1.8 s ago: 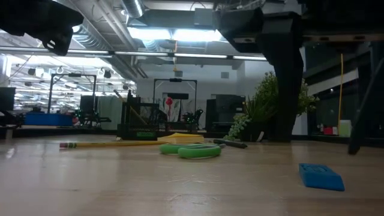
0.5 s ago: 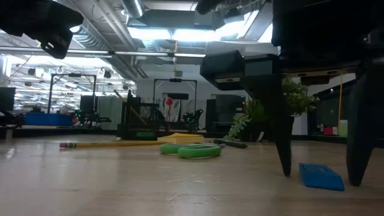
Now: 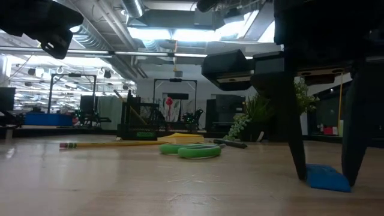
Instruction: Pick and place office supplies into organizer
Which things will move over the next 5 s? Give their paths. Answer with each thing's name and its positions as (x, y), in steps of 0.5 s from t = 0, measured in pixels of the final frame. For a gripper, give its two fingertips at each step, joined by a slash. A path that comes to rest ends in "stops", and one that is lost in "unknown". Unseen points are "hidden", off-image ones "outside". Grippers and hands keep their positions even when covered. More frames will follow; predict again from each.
blue eraser: (327, 178) (326, 178) (270, 148) (207, 84) (164, 47) (148, 48) (141, 62) (142, 80) (139, 86) (134, 103) (134, 114)
robot's left gripper: (81, 19)/(81, 19) (81, 19)/(81, 19) (80, 20)/(80, 20) (80, 24)/(80, 23) (81, 21)/(80, 20) (90, 19)/(90, 19) (99, 28)/(98, 26) stops
robot's right gripper: (346, 184)/(304, 177) (341, 183)/(305, 177) (291, 147)/(264, 143) (216, 80)/(203, 82) (157, 34)/(154, 37) (145, 50)/(144, 51) (136, 63)/(137, 62) (139, 80)/(140, 79) (137, 87)/(138, 86) (134, 110)/(135, 108) (134, 119)/(136, 117)

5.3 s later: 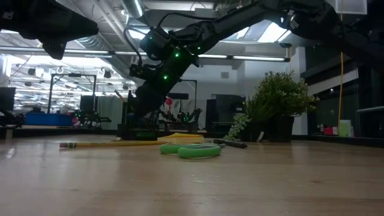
blue eraser: (134, 117) (136, 119) (137, 127) (137, 133) stops
robot's left gripper: (98, 30)/(97, 28) (98, 30)/(97, 28) (98, 30)/(97, 28) (98, 30)/(97, 27) (98, 29)/(97, 27) (98, 30)/(97, 28) (98, 32)/(97, 30) (109, 43)/(109, 41) (118, 72)/(119, 71) (120, 87)/(122, 85) (113, 119)/(115, 121)
robot's right gripper: (134, 117)/(136, 116) (139, 119)/(141, 118) (139, 120)/(141, 118) (136, 114)/(139, 111) (159, 95)/(159, 94) (169, 77)/(169, 77) (184, 111)/(185, 111) (185, 82)/(185, 82) (196, 78)/(196, 78) (199, 82)/(199, 83) (199, 81)/(199, 81)

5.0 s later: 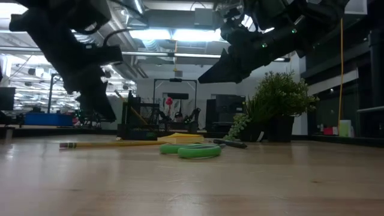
robot's left gripper: (113, 119)/(115, 121) (111, 135)/(117, 136) (117, 127)/(124, 127) (112, 133)/(120, 133) (123, 135)/(129, 136) (120, 137)/(125, 137) (117, 137)/(122, 138) (117, 140)/(121, 142) (117, 142)/(121, 144) (118, 143)/(120, 144) (119, 138)/(120, 138)

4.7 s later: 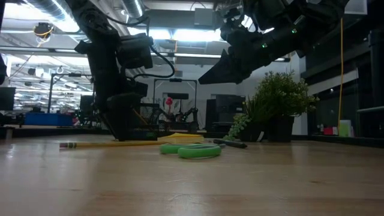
robot's left gripper: (118, 143)/(120, 144) (121, 130)/(122, 130) (133, 100)/(135, 99) (138, 100)/(140, 100) (134, 117)/(136, 118) (132, 123)/(133, 124) (132, 124)/(134, 126) (137, 113)/(138, 113) (141, 78)/(141, 78) (141, 33)/(141, 33) (127, 39)/(127, 39)
robot's right gripper: (199, 82)/(199, 82) (199, 82)/(199, 82) (199, 82)/(199, 82) (199, 82)/(199, 82) (199, 83)/(199, 83) (199, 83)/(199, 83) (199, 83)/(199, 83) (199, 83)/(199, 83) (195, 74)/(195, 75) (198, 70)/(198, 70) (205, 78)/(205, 80)

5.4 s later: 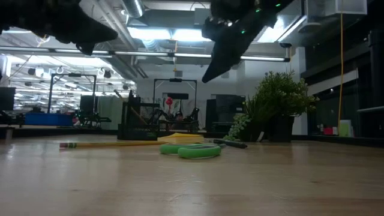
robot's left gripper: (117, 35)/(117, 35) (115, 42)/(115, 42) stops
robot's right gripper: (203, 82)/(203, 82) (209, 118)/(209, 118) (204, 122)/(202, 120) (207, 133)/(204, 130) (208, 136)/(206, 134) (210, 142)/(207, 140) (211, 147)/(208, 144) (213, 147)/(211, 146) (212, 146)/(210, 145) (210, 138)/(209, 138) (208, 137)/(207, 137)

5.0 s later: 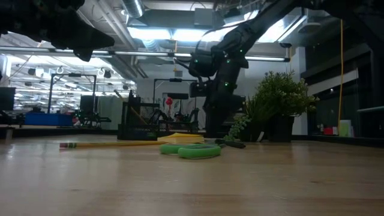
robot's right gripper: (208, 137)/(207, 136) (205, 136)/(202, 134) (204, 137)/(200, 135) (206, 142)/(202, 139) (206, 143)/(203, 142) (210, 144)/(207, 144) (209, 144)/(206, 144) (206, 144)/(204, 144) stops

